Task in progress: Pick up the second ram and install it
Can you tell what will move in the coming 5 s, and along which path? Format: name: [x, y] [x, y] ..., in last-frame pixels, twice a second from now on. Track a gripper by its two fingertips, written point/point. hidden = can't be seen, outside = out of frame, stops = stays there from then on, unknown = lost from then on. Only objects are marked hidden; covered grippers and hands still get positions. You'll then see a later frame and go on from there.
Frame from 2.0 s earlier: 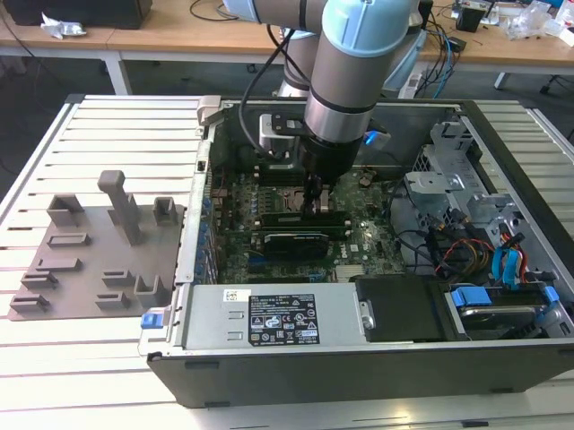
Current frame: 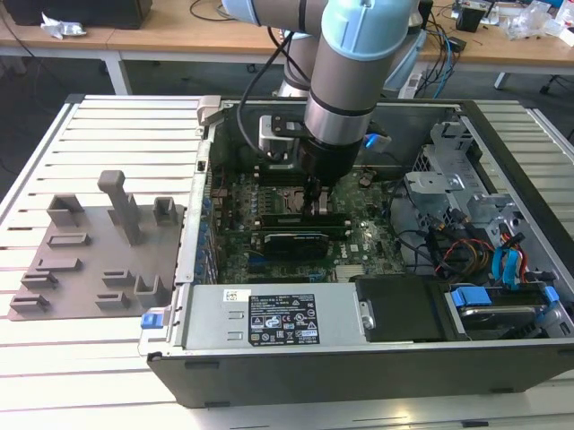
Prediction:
gripper: [307, 218]/[307, 219] [307, 218]/[307, 220] [306, 218]/[306, 221] [308, 203]/[308, 206] [309, 197]/[309, 197] [309, 197]/[309, 197] [334, 204]/[334, 204] [337, 213]/[337, 213] [336, 216]/[336, 216] [318, 212]/[318, 213] [289, 215]/[289, 215]

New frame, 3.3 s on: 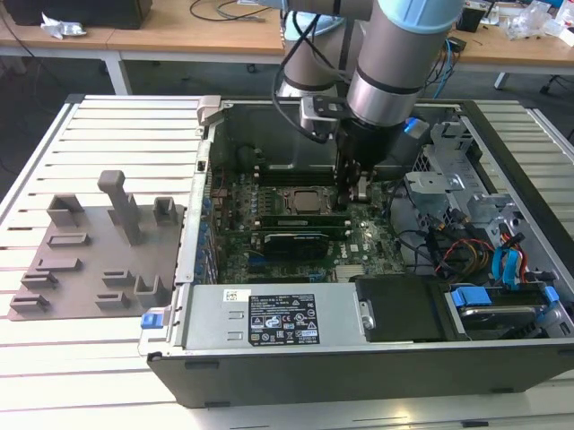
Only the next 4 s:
gripper: [338, 208]/[338, 208] [336, 216]/[336, 216] [329, 212]/[329, 212] [301, 214]/[301, 214] [277, 216]/[277, 216] [277, 215]/[277, 215] [294, 214]/[294, 214] [305, 208]/[305, 209] [306, 197]/[306, 197]

